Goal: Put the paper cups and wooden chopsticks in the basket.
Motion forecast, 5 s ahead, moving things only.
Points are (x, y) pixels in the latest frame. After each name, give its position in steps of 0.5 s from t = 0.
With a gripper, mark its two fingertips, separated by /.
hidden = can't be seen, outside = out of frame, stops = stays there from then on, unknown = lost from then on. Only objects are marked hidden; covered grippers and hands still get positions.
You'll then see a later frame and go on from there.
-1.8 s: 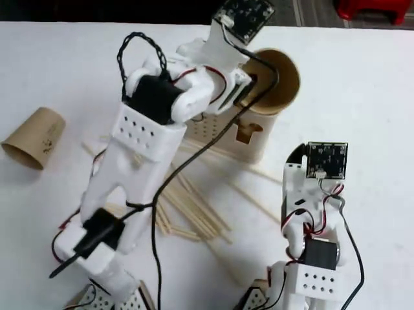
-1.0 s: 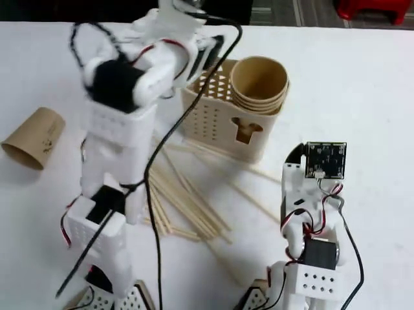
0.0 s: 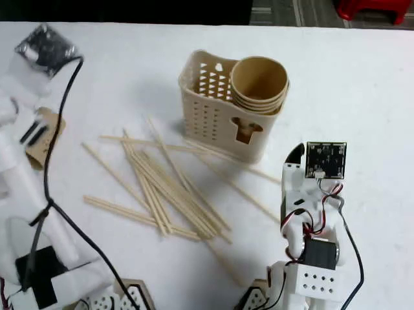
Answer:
brown paper cup: (35, 138) (35, 138) (35, 138) (37, 138) (43, 138) (44, 138) (47, 134) (51, 137) (53, 136) (56, 133) (59, 131)
left gripper: (23, 118)/(47, 121) (8, 143)/(23, 156) (20, 142)/(35, 156) (31, 141)/(46, 157) (41, 142)/(57, 159) (39, 142)/(55, 157) (40, 133)/(56, 147) (33, 120)/(57, 140) (40, 125)/(63, 144) (50, 134)/(70, 150) (52, 124)/(64, 128)

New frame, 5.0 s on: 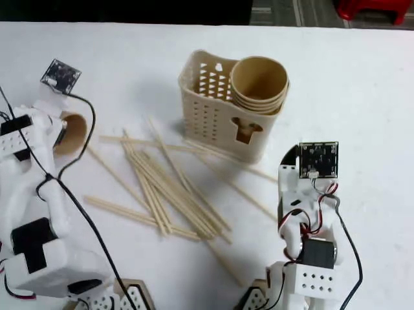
brown paper cup: (59, 131) (72, 127) (128, 105) (198, 79) (222, 79) (246, 79) (260, 79) stops
left gripper: (52, 124)/(64, 128) (58, 116)/(67, 118) (110, 97)/(118, 101) (176, 72)/(184, 75) (196, 63)/(210, 63) (217, 53)/(236, 51) (220, 51)/(241, 51) (195, 63)/(212, 68) (161, 80)/(177, 87) (125, 106)/(139, 111) (88, 137)/(99, 138)

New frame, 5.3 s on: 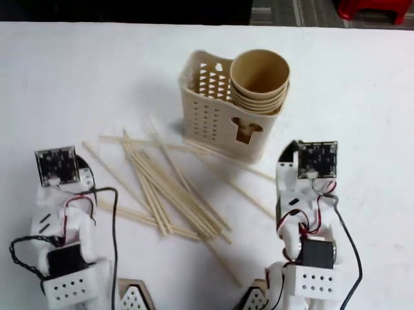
wooden chopstick: (170, 155) (170, 155) (170, 155) (170, 155) (170, 155) (170, 155) (171, 155) (177, 163) (180, 162) (183, 158) (184, 158)
wooden chopstick: (197, 192) (197, 192) (197, 192) (197, 192) (197, 192) (197, 192) (196, 191) (190, 185) (183, 174) (168, 129) (175, 89)
wooden chopstick: (181, 190) (181, 190) (181, 190) (181, 190) (181, 190) (181, 190) (181, 190) (180, 184) (175, 173) (165, 129) (173, 88)
right gripper: (294, 141)/(300, 141) (268, 105)/(274, 104) (257, 51)/(264, 51) (226, 86)/(236, 82) (196, 120)/(208, 113) (166, 155)/(180, 145) (164, 173)/(181, 160) (169, 177)/(179, 169) (169, 168)/(175, 164) (166, 131)/(171, 127) (172, 87)/(179, 84)

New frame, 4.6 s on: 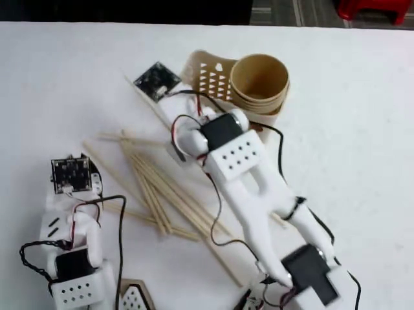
wooden chopstick: (164, 119) (177, 81) (190, 43) (199, 38) (204, 43) (204, 58) (206, 76) stops
wooden chopstick: (162, 118) (175, 80) (188, 42) (198, 38) (203, 43) (202, 57) (201, 73) stops
right gripper: (165, 123)/(170, 119) (173, 78)/(182, 75) (181, 33)/(193, 32) (192, 29)/(202, 27) (199, 41)/(208, 39) (201, 58)/(215, 55) (199, 85)/(219, 79) (187, 129)/(207, 120) (183, 157)/(200, 145) (187, 168)/(201, 158) (188, 168)/(198, 161)

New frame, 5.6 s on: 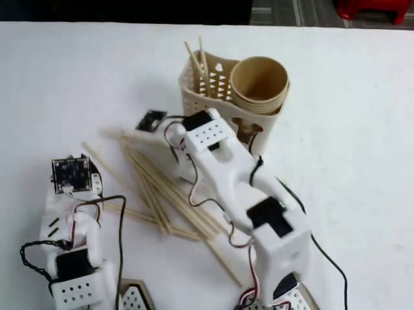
wooden chopstick: (181, 158) (171, 146) (175, 154) (179, 163) (181, 168) (169, 154) (155, 137) (196, 43) (201, 46) (201, 50) (202, 58)
wooden chopstick: (230, 197) (223, 204) (222, 209) (222, 214) (221, 216) (222, 218) (223, 220) stops
right gripper: (186, 165)/(192, 161) (185, 158)/(190, 153) (185, 165)/(191, 160) (185, 171)/(192, 166) (185, 175)/(190, 170) (175, 162)/(180, 157) (163, 146)/(168, 141) (188, 41)/(197, 39) (198, 56)/(206, 53) (200, 68)/(216, 64) (206, 95)/(227, 89)

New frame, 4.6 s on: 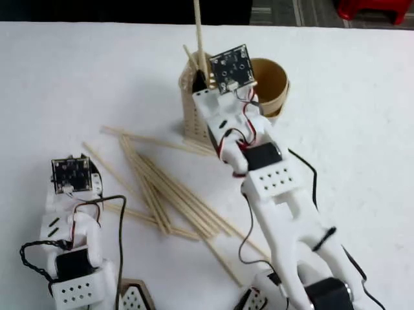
wooden chopstick: (201, 50) (202, 60) (204, 70) (204, 76) stops
wooden chopstick: (117, 177) (117, 177) (117, 177) (117, 177) (117, 177) (117, 178) (104, 170) (89, 147) (102, 108) (143, 76) (183, 60)
pair of wooden chopsticks: (142, 218) (142, 218) (142, 218) (142, 218) (142, 218) (142, 218) (140, 222) (138, 226) stops
left gripper: (71, 156)/(82, 154) (69, 161)/(87, 160) (67, 167)/(92, 166) (71, 170)/(103, 169) (79, 167)/(114, 168) (84, 161)/(110, 163) (85, 145)/(98, 145) (82, 112)/(88, 111) (96, 68)/(103, 68) (138, 34)/(146, 34) (170, 23)/(178, 25)
right gripper: (200, 71)/(219, 66) (208, 101)/(229, 95) (216, 131)/(239, 124) (222, 148)/(245, 140) stops

